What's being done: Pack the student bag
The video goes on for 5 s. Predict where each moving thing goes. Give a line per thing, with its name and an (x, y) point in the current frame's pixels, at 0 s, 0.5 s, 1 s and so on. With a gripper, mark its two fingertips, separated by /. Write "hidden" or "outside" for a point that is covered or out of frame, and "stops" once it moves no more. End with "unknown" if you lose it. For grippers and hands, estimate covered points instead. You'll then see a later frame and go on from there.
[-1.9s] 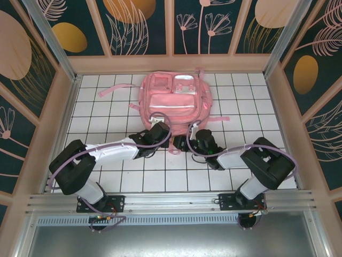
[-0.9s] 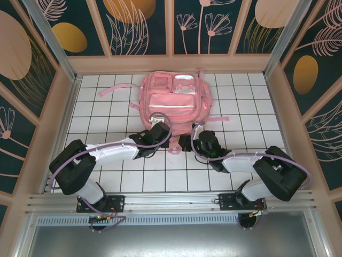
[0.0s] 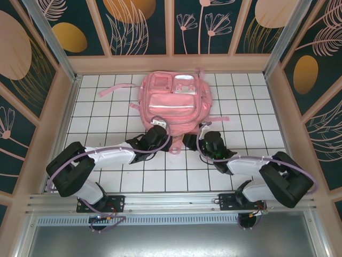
robot's left gripper: (165, 137)/(170, 138) (170, 138)/(175, 140) (171, 136)/(176, 138) (174, 138)/(178, 140) (174, 138)/(177, 139) (174, 138)/(174, 138) (175, 141)/(175, 141) (173, 140)/(174, 141) (158, 137)/(158, 137) (160, 136)/(160, 136) (166, 138)/(166, 138)
robot's right gripper: (183, 135)/(187, 136) (186, 133)/(190, 134) (186, 134)/(190, 135) (193, 136)/(197, 137) (194, 136)/(197, 137) (193, 136)/(197, 138) (183, 126)/(189, 129) (187, 129)/(187, 129) (199, 125)/(200, 125) (201, 121)/(208, 125) (189, 138)/(197, 144)

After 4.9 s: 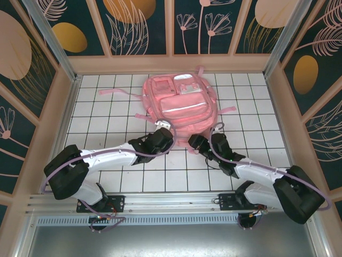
pink backpack: (180, 108) (181, 108) (184, 109) (186, 109) (187, 110) (186, 110) (184, 111) (182, 112) stops
robot's left gripper: (165, 137)/(166, 137) (166, 137)/(167, 137) (159, 133)/(160, 133) (150, 123)/(150, 124) (132, 116)/(133, 116) (135, 118)/(135, 118) (136, 120)/(138, 119) (125, 116)/(141, 112) (116, 118)/(134, 112) (97, 121)/(114, 109) (81, 129)/(97, 117)
robot's right gripper: (190, 138)/(198, 144) (194, 139)/(194, 139) (208, 138)/(208, 138) (210, 139)/(210, 139) (214, 139)/(214, 139) (213, 139)/(213, 139) (212, 140)/(212, 140) (194, 146)/(194, 146) (177, 144)/(189, 146) (211, 116)/(228, 121) (238, 109)/(254, 118)

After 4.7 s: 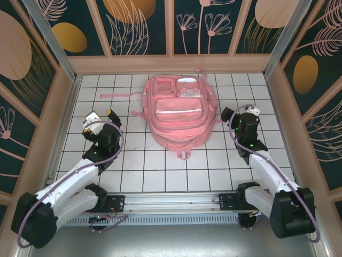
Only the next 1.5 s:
robot's left gripper: (89, 125)/(106, 112) (78, 125)/(95, 114) (83, 122)/(101, 114) (87, 122)/(106, 116)
robot's right gripper: (228, 109)/(245, 118) (238, 113)/(255, 121) (234, 115)/(252, 120) (234, 114)/(252, 119)

